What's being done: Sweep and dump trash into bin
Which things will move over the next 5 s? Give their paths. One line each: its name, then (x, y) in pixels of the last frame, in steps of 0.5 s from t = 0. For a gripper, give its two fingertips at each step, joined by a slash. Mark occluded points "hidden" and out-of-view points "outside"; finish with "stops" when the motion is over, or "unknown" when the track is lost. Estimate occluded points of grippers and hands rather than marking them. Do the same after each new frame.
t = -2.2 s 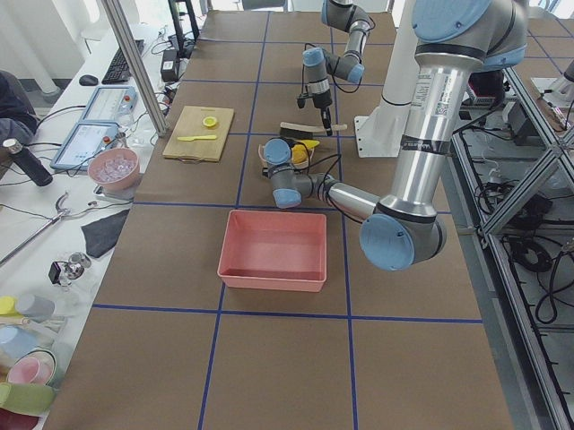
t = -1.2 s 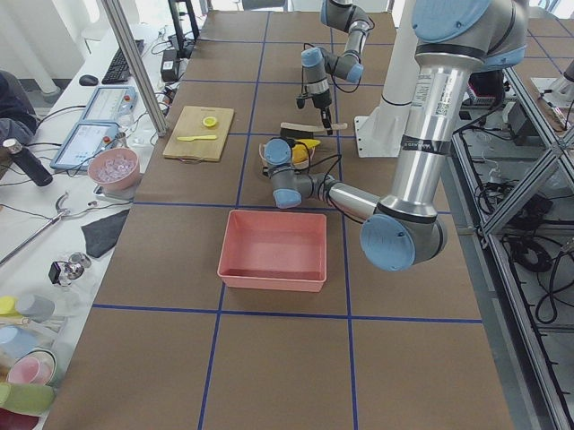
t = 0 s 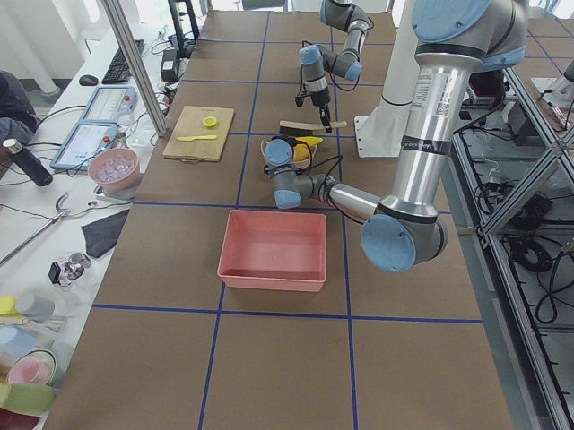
beige hand brush with black bristles: (309, 127) (309, 122) (310, 109) (306, 92) (295, 73) (291, 61) (289, 53) (288, 48) (287, 46) (286, 45) (291, 44)
beige dustpan: (287, 155) (288, 154) (291, 151) (294, 145) (298, 137) (299, 133) (298, 131) (295, 142) (287, 170) (280, 198) (282, 216)
yellow toy corn cob: (301, 142) (302, 141) (305, 138) (307, 132) (310, 123) (310, 119) (307, 117) (301, 128) (289, 156) (277, 183) (276, 203)
brown toy potato: (300, 151) (301, 151) (303, 149) (306, 144) (308, 138) (310, 135) (310, 134) (309, 144) (306, 170) (302, 195) (304, 211)
tan toy ginger root: hidden hidden hidden hidden (294, 136) (293, 136) (292, 135) (289, 147) (285, 177) (280, 207) (282, 227)
robot's left gripper: (280, 175)/(287, 176) (280, 174)/(288, 175) (281, 174)/(289, 175) (287, 169)/(294, 170) (291, 163)/(299, 163) (292, 157)/(300, 157) (290, 157)/(299, 156) (300, 170)/(309, 169) (300, 199)/(309, 196) (309, 234)/(317, 228) (322, 269)/(329, 261)
robot's right gripper: (331, 135)/(331, 133) (330, 131)/(331, 129) (333, 115)/(334, 112) (334, 102)/(334, 100) (320, 84)/(320, 81) (309, 60)/(308, 57) (311, 57)/(310, 54) (309, 51)/(309, 49) stops

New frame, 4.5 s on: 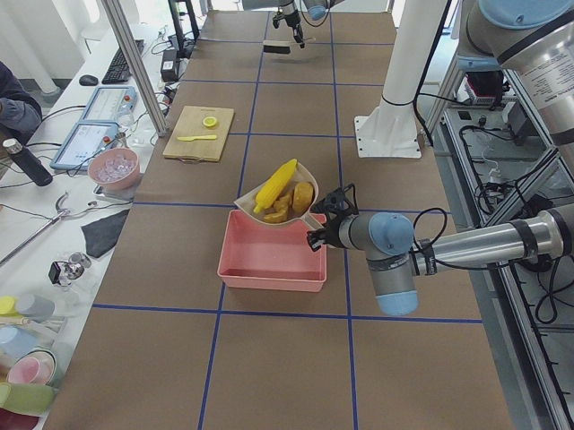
beige hand brush with black bristles: (286, 45) (291, 44) (296, 43) (299, 43) stops
beige dustpan: (280, 199) (282, 217) (284, 234) (289, 245) (297, 249) (302, 251) (307, 253) (311, 254) (313, 253) (310, 246) (291, 221)
yellow toy corn cob: (276, 185) (276, 204) (275, 224) (279, 234) (288, 236) (289, 239) (284, 240) (280, 241) (282, 238) stops
brown toy potato: (302, 196) (304, 212) (305, 228) (309, 237) (316, 240) (316, 239) (311, 235) (308, 232) hidden hidden (288, 259)
tan toy ginger root: (280, 209) (282, 228) (285, 246) (290, 255) (296, 255) (296, 255) (292, 255) (286, 256) (268, 260) (255, 262) (255, 262)
robot's left gripper: (309, 235)/(317, 229) (323, 270)/(330, 262) (325, 273)/(331, 264) (327, 278)/(333, 270) (330, 275)/(337, 267) (335, 276)/(342, 269) (341, 272)/(348, 264) (341, 271)/(349, 263) (342, 273)/(350, 266) (340, 266)/(348, 259) (318, 243)/(327, 238)
robot's right gripper: (305, 51)/(306, 49) (308, 52)/(308, 49) (317, 49)/(316, 47) (320, 45)/(319, 43) (320, 45)/(320, 43) (320, 46)/(319, 42) (319, 47)/(318, 40) (317, 44)/(316, 37) (311, 36)/(309, 28) (303, 28)/(302, 19) (288, 17)/(287, 7)

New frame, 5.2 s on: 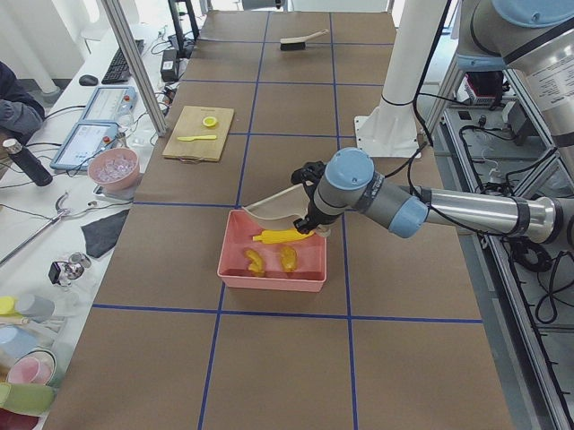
beige dustpan: (283, 211) (282, 187) (281, 163) (280, 146) (282, 151) (284, 155) stops
robot's left gripper: (305, 229)/(315, 225) (291, 189)/(301, 187) (283, 171)/(291, 171) (273, 162)/(281, 163) (275, 163)/(283, 164) (275, 164)/(283, 165) (275, 165)/(283, 166) (271, 165)/(286, 166) (266, 162)/(288, 164) (264, 176)/(289, 174) (248, 212)/(271, 199)
robot's right gripper: (282, 12)/(282, 3) (278, 0)/outside (275, 1)/outside (273, 10)/(276, 2) stops

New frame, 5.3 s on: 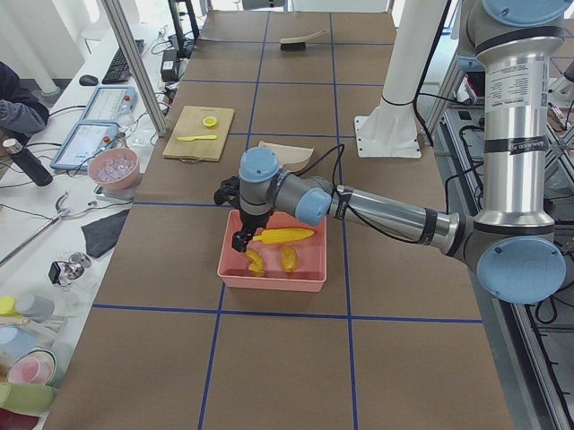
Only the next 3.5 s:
robot's left gripper: (243, 249)/(262, 228) (249, 310)/(260, 280) (249, 317)/(260, 286) (251, 319)/(261, 287) (253, 321)/(262, 290) (253, 322)/(263, 290) (257, 322)/(266, 291) (261, 329)/(270, 297)

